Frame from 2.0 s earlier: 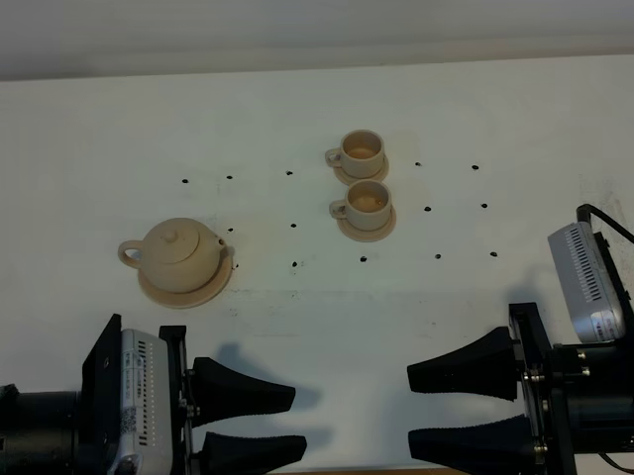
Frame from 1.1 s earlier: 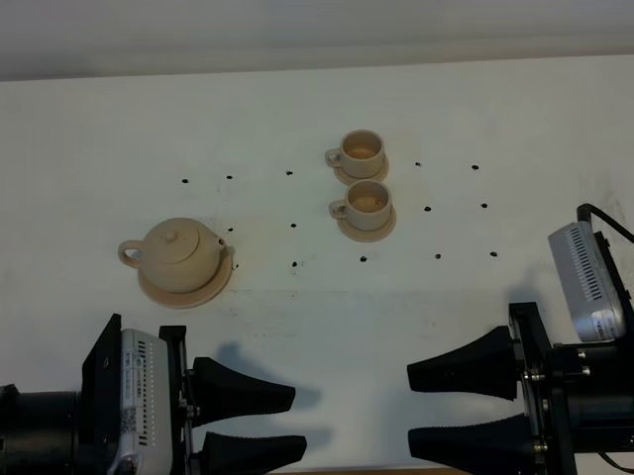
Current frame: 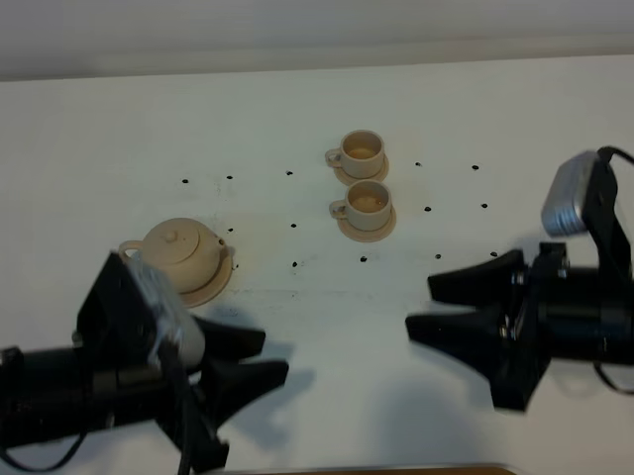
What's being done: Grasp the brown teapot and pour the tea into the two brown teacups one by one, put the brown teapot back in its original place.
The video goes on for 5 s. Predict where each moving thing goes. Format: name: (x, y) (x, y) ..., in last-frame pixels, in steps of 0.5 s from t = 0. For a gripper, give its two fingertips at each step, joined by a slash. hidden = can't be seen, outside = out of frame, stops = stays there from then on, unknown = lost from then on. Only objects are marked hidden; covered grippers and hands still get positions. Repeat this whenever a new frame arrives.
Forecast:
left gripper: (263, 342)/(286, 373) (229, 297)/(258, 322) (89, 284)/(122, 332) (105, 258)/(140, 304) (120, 232)/(158, 276) (194, 209)/(228, 242) (218, 178)/(249, 201) (219, 163)/(249, 188) (231, 155)/(263, 183) (245, 192)/(281, 193) (208, 233)/(228, 245)
right gripper: (429, 288)/(407, 328) (484, 238)/(448, 268) (562, 247)/(539, 287) outside outside outside outside outside outside outside outside

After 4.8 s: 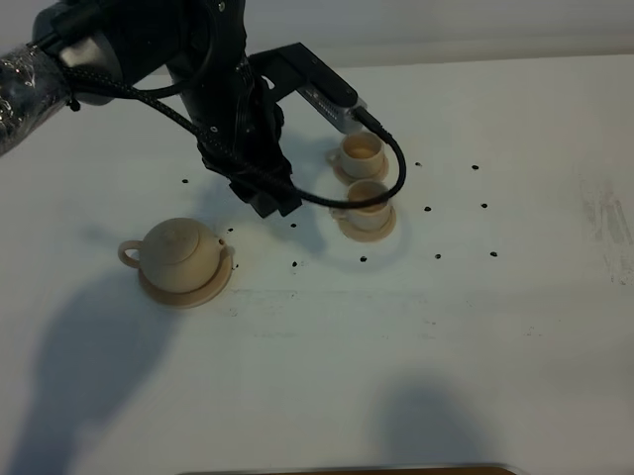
brown teapot: (177, 255) (177, 255) (177, 255) (177, 255) (177, 255) (177, 255) (178, 255) (185, 253) (194, 250) (206, 241) (228, 210)
large round brown saucer: (185, 269) (185, 269) (185, 269) (185, 269) (185, 269) (185, 269) (186, 268) (192, 267) (201, 267) (208, 266) (208, 266)
left gripper: (266, 212)/(291, 209) (150, 254)/(164, 281) (136, 253)/(136, 277) (123, 253)/(108, 274) (126, 254)/(106, 274) (130, 258)/(108, 278) (131, 260)/(106, 282) (137, 257)/(110, 282) (146, 252)/(118, 280) (157, 242)/(127, 273) (178, 214)/(149, 249)

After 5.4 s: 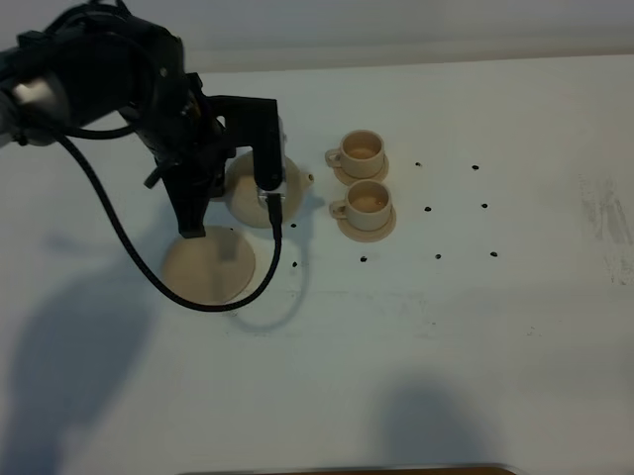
brown teapot: (262, 189) (274, 185) (289, 177) (298, 169) (304, 168) (310, 167) (318, 173) (318, 176) (318, 166) (319, 160) (318, 155)
left gripper: (214, 194)/(193, 235) (231, 193)/(222, 238) (248, 185)/(240, 235) (256, 177)/(245, 231) (263, 175)/(252, 232) (271, 172)/(260, 234) (278, 177)/(265, 240) (278, 178)/(264, 235) (279, 162)/(266, 220) (281, 154)/(266, 211) (281, 146)/(266, 203)

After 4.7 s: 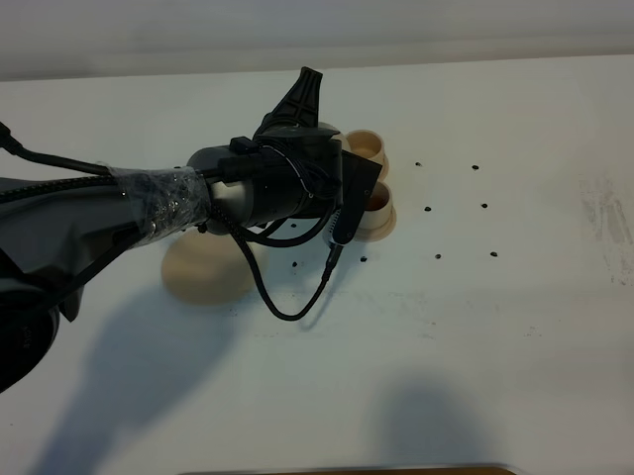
brown teapot: (319, 159) (318, 151) (322, 151) (323, 149) (323, 145) (322, 140) (320, 141) (316, 158) (313, 174) (303, 218) (309, 241)
left gripper: (281, 152)/(266, 210) (281, 141)/(266, 198) (286, 139)/(267, 194) (288, 135)/(267, 189) (288, 129)/(266, 181) (288, 123)/(266, 174) (287, 125)/(265, 177) (280, 152)/(263, 208) (273, 180)/(261, 239) (263, 231)/(270, 280) (265, 266)/(305, 299)

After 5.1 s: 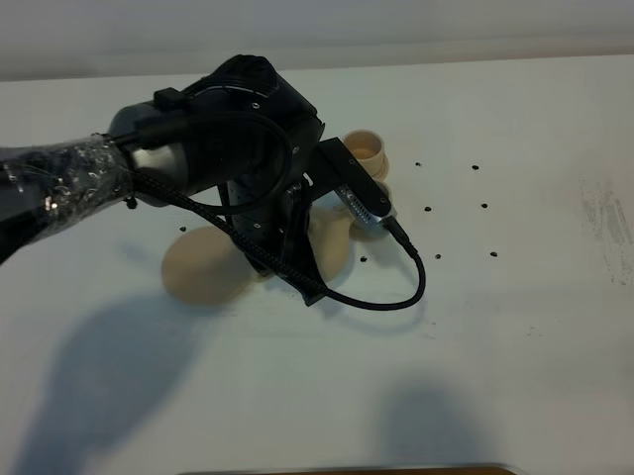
brown teapot: (312, 244) (332, 227) (270, 150) (272, 127) (301, 110) (311, 110) (310, 112) (308, 112) (312, 110) (321, 107) (333, 103)
left gripper: (266, 272)/(315, 301) (294, 264)/(333, 287) (228, 197)/(266, 211) (220, 191)/(246, 193) (261, 125)/(253, 177) (273, 110)/(247, 172) (272, 108)/(242, 170) (271, 107)/(240, 168) (275, 103)/(243, 166) (284, 97)/(250, 163) (298, 90)/(259, 158)

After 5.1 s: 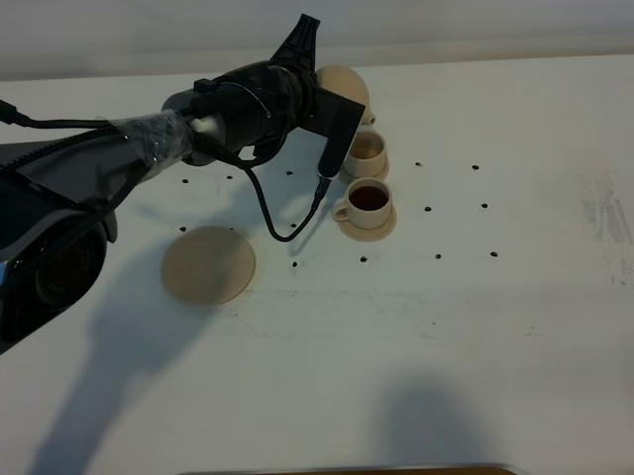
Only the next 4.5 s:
brown teapot: (336, 102) (329, 104) (329, 102) (335, 101) (338, 97) (341, 94) (345, 90) (347, 88) (343, 93) (341, 99)
left gripper: (301, 88)/(262, 156) (295, 87)/(256, 153) (296, 82)/(254, 147) (304, 79)/(259, 143) (309, 72)/(262, 135) (314, 68)/(264, 127) (319, 62)/(267, 118) (323, 60)/(268, 115) (320, 64)/(265, 117) (319, 69)/(262, 120)

